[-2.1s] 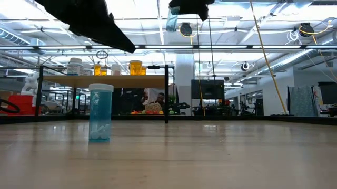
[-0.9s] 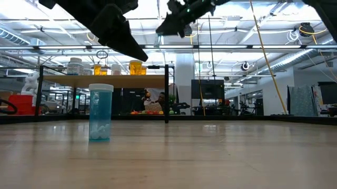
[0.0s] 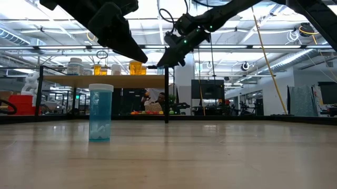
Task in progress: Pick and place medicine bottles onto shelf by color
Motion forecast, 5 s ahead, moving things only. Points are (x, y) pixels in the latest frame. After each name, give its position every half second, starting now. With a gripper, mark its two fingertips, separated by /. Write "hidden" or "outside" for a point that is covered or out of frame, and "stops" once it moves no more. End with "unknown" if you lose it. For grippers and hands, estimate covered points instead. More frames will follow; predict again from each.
robot's left gripper: (147, 61)/(147, 60) (147, 61)/(147, 60) (147, 61)/(147, 60) (147, 61)/(147, 60) (147, 61)/(147, 60) (147, 60)/(147, 59) (142, 55)/(141, 51) (124, 41)/(120, 32) (53, 12)/outside (28, 89)/outside (29, 140)/outside
robot's right gripper: (159, 64)/(161, 66) (158, 66)/(160, 68) (158, 68)/(160, 69) (158, 69)/(161, 71) (158, 67)/(161, 70) (166, 47)/(170, 52) (199, 17)/(200, 27) (229, 17)/(222, 31) (246, 6)/(231, 28) (239, 10)/(227, 32) (237, 12)/(225, 32)

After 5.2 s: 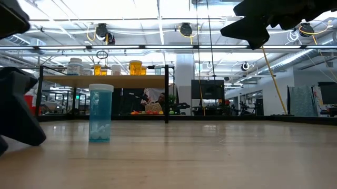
blue pill bottle with white cap: (101, 113) (101, 113) (101, 113) (101, 113) (102, 113) (104, 112) (105, 113) (106, 113) (106, 113) (107, 113) (126, 108)
robot's left gripper: (42, 142)/(4, 153) (62, 152)/(37, 165) (82, 144)/(69, 152) (92, 145)/(79, 154) (102, 144)/(91, 151) (114, 136)/(104, 141) (116, 136)/(106, 141) (110, 137)/(102, 141) (112, 136)/(106, 139) (113, 135)/(108, 138) (130, 128)/(128, 131)
robot's right gripper: (234, 14)/(223, 34) (228, 20)/(219, 36) (227, 18)/(217, 32) (219, 22)/(211, 34) (219, 22)/(211, 34) (219, 22)/(211, 34) (219, 22)/(211, 34) (219, 22)/(211, 34) (217, 19)/(210, 32) (206, 20)/(205, 34) (162, 47)/(166, 62)

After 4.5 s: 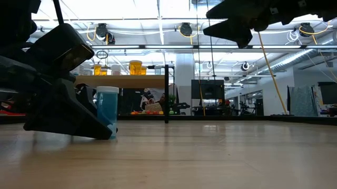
blue pill bottle with white cap: (107, 113) (126, 108) (135, 82) (137, 85) (136, 85) (137, 87) (139, 89) (151, 72) (159, 53) (162, 40) (161, 47)
robot's left gripper: (113, 135)/(108, 138) (130, 128)/(128, 131) (140, 100)/(139, 100) (142, 103)/(142, 103) (141, 105)/(140, 105) (141, 105)/(141, 105) (143, 96)/(143, 92) (121, 99)/(120, 96) (116, 100)/(116, 96) (116, 99)/(116, 97) (120, 95)/(120, 92)
robot's right gripper: (206, 20)/(205, 34) (162, 47)/(166, 62) (143, 56)/(148, 67) (135, 70)/(139, 81) (133, 72)/(137, 80) (134, 74)/(137, 80) (135, 77)/(138, 82) (146, 61)/(147, 67) (158, 39)/(159, 44) (157, 24)/(158, 29) (161, 36)/(163, 39)

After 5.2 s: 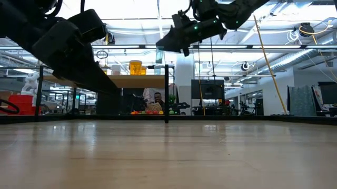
blue pill bottle with white cap: (160, 54) (159, 49) (155, 62) (156, 65) (156, 68) stops
robot's left gripper: (118, 95)/(118, 92) (130, 95)/(130, 97) (137, 95)/(140, 97) (137, 95)/(140, 97) (137, 95)/(140, 98) (137, 95)/(140, 98) (136, 78)/(137, 77) (126, 51)/(126, 45) (115, 25)/(114, 22) (112, 34)/(112, 34) (94, 53)/(94, 53)
robot's right gripper: (157, 44)/(160, 48) (158, 40)/(160, 43) (153, 53)/(156, 57) (155, 60)/(157, 63) (155, 62)/(157, 65) (153, 58)/(157, 63) (158, 38)/(161, 43) (183, 5)/(182, 13) (220, 19)/(219, 20) (239, 41)/(239, 41) (246, 58)/(246, 58)

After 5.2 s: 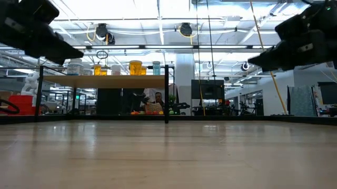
robot's left gripper: (85, 53)/(85, 53) (71, 65)/(71, 65) (75, 56)/(75, 56) (75, 55)/(75, 54) (76, 52)/(76, 52) (76, 51)/(76, 51) (76, 51)/(76, 51) (74, 43)/(74, 43) (66, 34)/(65, 34) (72, 35)/(71, 35) (72, 36)/(72, 36)
robot's right gripper: (249, 61)/(249, 61) (252, 57)/(252, 57) (258, 54)/(258, 54) (257, 54)/(257, 54) (265, 47)/(265, 47) (264, 47)/(264, 47) (265, 52)/(265, 52) stops

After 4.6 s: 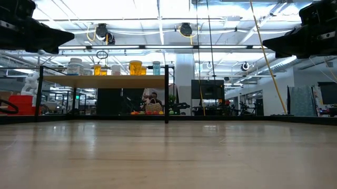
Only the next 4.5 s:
robot's left gripper: (73, 36)/(73, 36) (72, 36)/(71, 36) (74, 38)/(74, 38) (78, 41)/(78, 41) (78, 42)/(78, 42) (79, 42)/(77, 41) stops

